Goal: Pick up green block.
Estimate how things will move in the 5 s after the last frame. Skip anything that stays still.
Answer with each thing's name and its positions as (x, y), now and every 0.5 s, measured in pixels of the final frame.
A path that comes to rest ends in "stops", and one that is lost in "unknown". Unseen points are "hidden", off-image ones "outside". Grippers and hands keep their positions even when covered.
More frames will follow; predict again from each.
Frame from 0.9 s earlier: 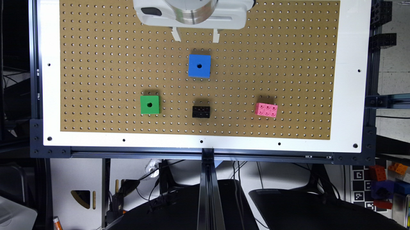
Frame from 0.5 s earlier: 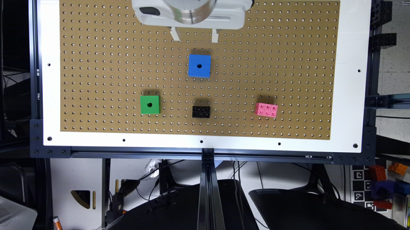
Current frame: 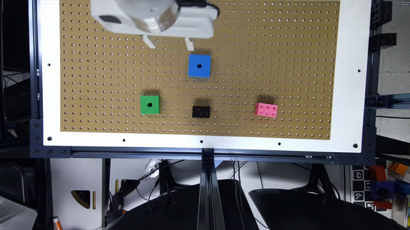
gripper: (238, 23) (211, 21) (202, 17) (196, 12) (195, 16) (195, 30) (194, 47) (189, 47) (188, 59) stops

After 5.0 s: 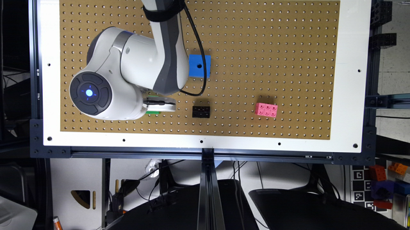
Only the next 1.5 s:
gripper: (186, 60) (186, 60) (186, 53) (185, 37)

